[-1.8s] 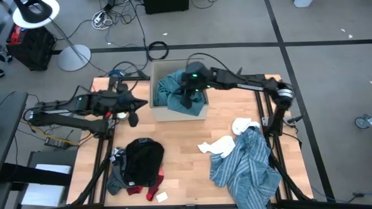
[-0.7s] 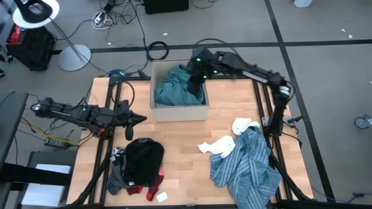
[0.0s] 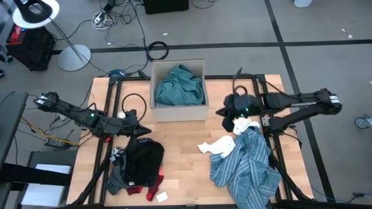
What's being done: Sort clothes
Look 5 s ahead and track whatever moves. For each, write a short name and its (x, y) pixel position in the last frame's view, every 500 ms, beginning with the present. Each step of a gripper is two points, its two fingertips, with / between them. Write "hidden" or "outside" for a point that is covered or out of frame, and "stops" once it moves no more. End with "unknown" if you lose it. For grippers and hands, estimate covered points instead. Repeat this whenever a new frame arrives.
black garment: (143, 162) (143, 162) (143, 162) (143, 162) (143, 162) (156, 132) (171, 89) (178, 84) (180, 88) (182, 90) (183, 90)
robot's left gripper: (151, 131)/(151, 131) (152, 121)/(154, 127) (151, 135)/(152, 139) (143, 144)/(145, 147) (143, 148)/(143, 148) (151, 124)/(151, 124) (162, 60)/(162, 60) (175, 64)/(175, 65) (176, 79)/(178, 83) (186, 92)/(188, 96) (189, 90)/(191, 93)
robot's right gripper: (216, 113)/(216, 113) (214, 121)/(214, 121) stops

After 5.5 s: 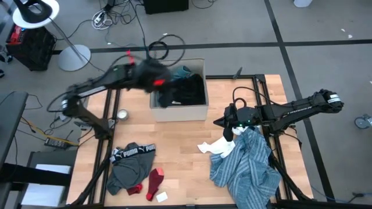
red sock: (155, 183) (155, 183) (155, 183) (154, 183) (155, 177) (159, 134) (161, 78) (163, 78) (165, 77) stops
robot's left gripper: (174, 85)/(176, 90) (158, 128)/(160, 133) (157, 155)/(159, 159) (155, 169)/(157, 174) (156, 170)/(156, 171) (157, 128)/(157, 128) (156, 60)/(156, 60) (160, 55)/(162, 57) (150, 69)/(154, 75) (143, 111)/(147, 117) (142, 165)/(144, 172)

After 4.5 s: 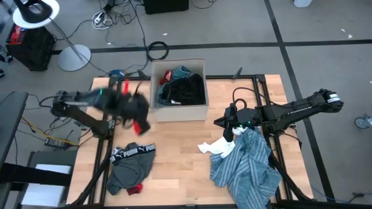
red sock: (134, 186) (134, 186) hidden hidden hidden hidden (162, 104) (166, 70) (161, 79) stops
gray Puma boxer briefs: (130, 167) (130, 167) (130, 167) (132, 164) (133, 161) (137, 157) (140, 152) stops
robot's left gripper: (143, 111)/(147, 117) (142, 165)/(144, 172) (143, 189)/(143, 196) (139, 186)/(140, 192) (138, 178)/(138, 179) (147, 145)/(147, 145) (157, 95)/(157, 95) (161, 62)/(161, 62) (160, 68)/(163, 70) (156, 81)/(159, 85) (143, 104)/(146, 108)

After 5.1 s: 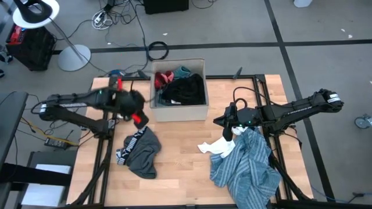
gray Puma boxer briefs: (140, 152) (140, 152) (142, 155) (147, 157) (158, 128) (171, 90) (178, 78) (179, 81) (181, 85) stops
robot's left gripper: (141, 109)/(144, 113) (137, 130)/(141, 133) (135, 139)/(138, 141) (149, 140)/(149, 140) (158, 116)/(158, 116) (166, 58)/(166, 58) (174, 45)/(174, 45) (187, 81)/(187, 81) (183, 90)/(185, 92) (184, 87)/(187, 89) (173, 92)/(175, 97)

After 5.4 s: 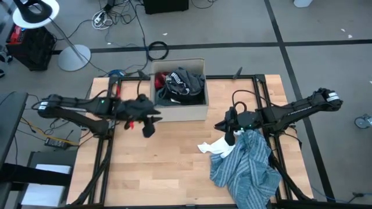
white sock: (219, 146) (216, 147) (214, 149) (206, 131) (197, 118) (188, 105) (180, 91) stops
robot's left gripper: (161, 112)/(162, 117) (158, 125)/(160, 130) (158, 128)/(159, 132) (158, 135)/(158, 140) (157, 137)/(157, 142) (157, 137)/(157, 142) (156, 136)/(156, 141) (150, 130)/(150, 135) stops
robot's right gripper: (214, 128)/(215, 126) (219, 143)/(219, 138) (216, 147)/(216, 144) (206, 131)/(206, 131) (194, 90)/(194, 89) (177, 82)/(178, 81) (181, 87)/(184, 81) (206, 94)/(209, 86) (226, 116)/(229, 110) (235, 130)/(239, 125) (237, 127)/(238, 127)

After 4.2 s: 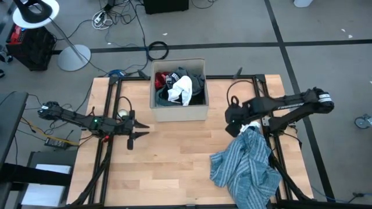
white sock: (245, 126) (244, 125) (244, 125) (223, 111) (198, 95) (173, 78) (172, 79) (170, 81) stops
robot's right gripper: (232, 124)/(237, 119) (237, 129)/(242, 125) (234, 125)/(234, 125) (229, 100)/(229, 100) (204, 68)/(204, 68) (175, 76)/(175, 76) (170, 91)/(172, 88) (169, 92)/(173, 85) (189, 84)/(194, 76) (218, 109)/(223, 100) (241, 135)/(248, 129)

